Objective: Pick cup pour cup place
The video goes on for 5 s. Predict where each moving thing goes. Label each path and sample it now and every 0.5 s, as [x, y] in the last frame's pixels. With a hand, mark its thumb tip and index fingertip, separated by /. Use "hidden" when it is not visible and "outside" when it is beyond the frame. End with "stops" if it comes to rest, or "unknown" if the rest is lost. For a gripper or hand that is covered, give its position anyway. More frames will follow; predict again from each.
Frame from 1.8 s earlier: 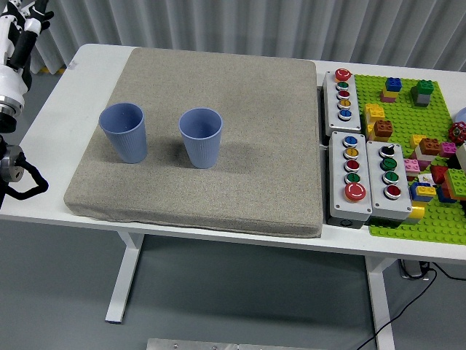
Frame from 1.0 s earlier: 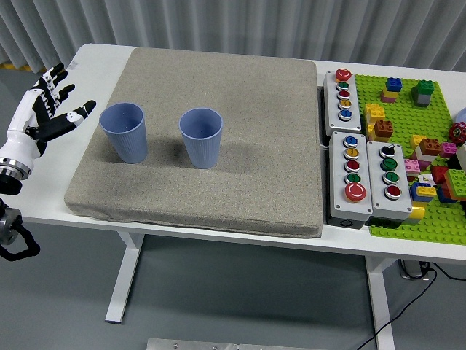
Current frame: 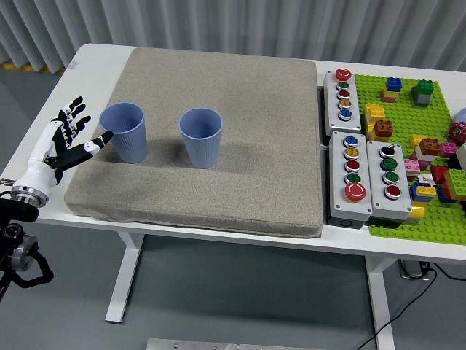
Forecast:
white five-fingered robot hand: [112, 133]/[82, 97] [119, 147]/[92, 113] [122, 148]/[95, 116] [130, 148]/[100, 120] [136, 147]/[104, 124] [137, 145]/[105, 122] [140, 145]/[107, 121] [142, 142]/[108, 118] [144, 139]/[110, 116] stops

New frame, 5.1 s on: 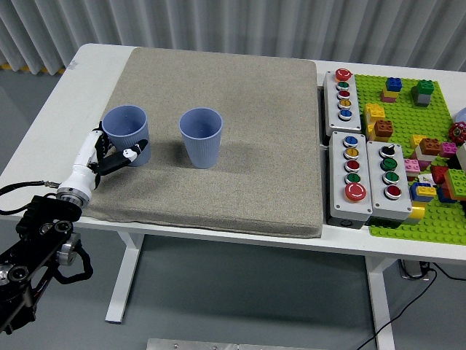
blue ribbed plastic cup: [128, 134] [126, 137] [127, 117] [147, 90] [158, 85] [166, 89] [168, 93] [168, 93] [172, 91] stops
white five-fingered robot hand: [147, 141]/[113, 117] [143, 138]/[106, 118] [147, 126]/[110, 96] [165, 112]/[133, 65] [174, 109]/[157, 58] [177, 114]/[175, 65] [177, 118]/[180, 69] [177, 117]/[182, 68] [179, 116]/[186, 67] [179, 111]/[187, 62] [177, 112]/[185, 64]

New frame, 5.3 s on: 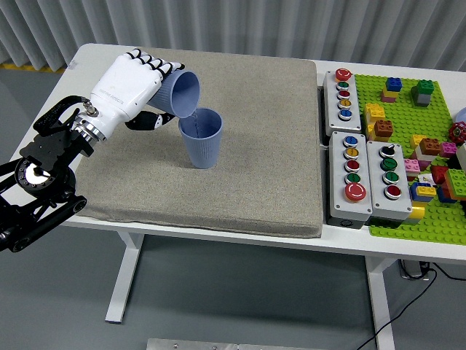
blue ribbed plastic cup: [169, 90] [168, 84] [169, 82] [170, 82] [173, 83] [173, 82] [174, 80] [174, 84] [174, 88] stops
white five-fingered robot hand: [175, 114]/[184, 66] [175, 108]/[183, 60] [175, 106]/[183, 58] [176, 106]/[185, 58] [177, 107]/[188, 59] [177, 107]/[189, 58] [178, 105]/[190, 56] [178, 109]/[190, 61] [177, 113]/[190, 65] stops

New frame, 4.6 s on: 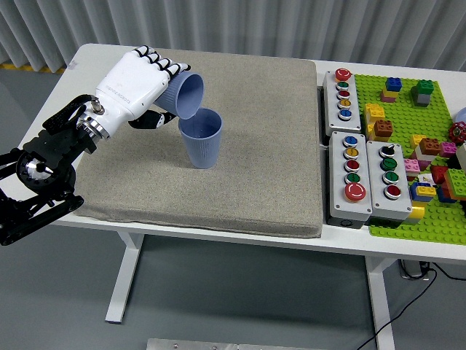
blue ribbed plastic cup: [174, 90] [175, 89] [177, 89] [175, 87] [173, 77] [149, 52] [126, 66] [124, 100] [129, 124] [128, 135] [129, 134]
white five-fingered robot hand: [177, 114]/[190, 67] [178, 113]/[191, 66] [179, 113]/[193, 66] [178, 112]/[191, 64] [178, 103]/[187, 50] [164, 76]/[141, 25] [145, 75]/[103, 47] [145, 102]/[101, 85] [151, 127]/[108, 108] [150, 139]/[108, 119] [151, 137]/[109, 117]

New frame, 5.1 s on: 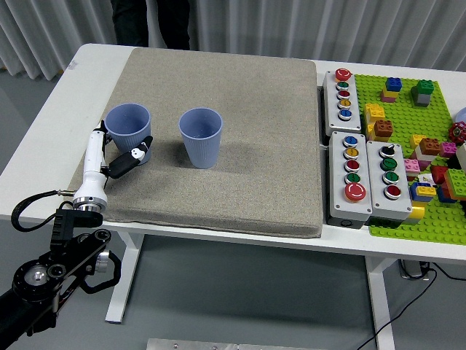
white five-fingered robot hand: [151, 137]/[109, 117] [153, 133]/[115, 102] [147, 137]/[109, 106] [148, 141]/[110, 109] [152, 144]/[114, 110] [144, 145]/[106, 111] [137, 149]/[98, 113] outside outside [5, 6]/[23, 0] [1, 8]/[14, 0]
human hand on the left: outside outside outside outside outside outside outside outside outside [245, 12]/[244, 21] [252, 26]/[252, 33]
human hand on the right: outside outside outside outside outside outside outside outside outside [307, 11]/[300, 19] [280, 22]/[281, 28]

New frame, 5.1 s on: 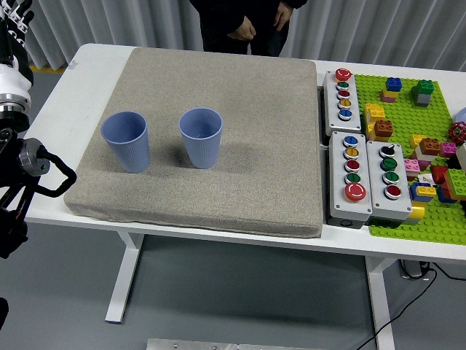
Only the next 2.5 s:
white five-fingered robot hand: [0, 9]/[12, 0] [0, 10]/[11, 0] [0, 13]/[7, 0] [0, 14]/[4, 0] stops
human hand on the left: [253, 29]/[253, 36] [247, 36]/[246, 45] [241, 44]/[242, 53] [250, 43]/[252, 53] [256, 40]/[259, 49] [258, 36]/[263, 44]
human hand on the right: [275, 25]/[277, 30] [239, 21]/[248, 42] [238, 23]/[249, 37] [248, 32]/[254, 39] [255, 37]/[258, 42] [258, 38]/[261, 43]

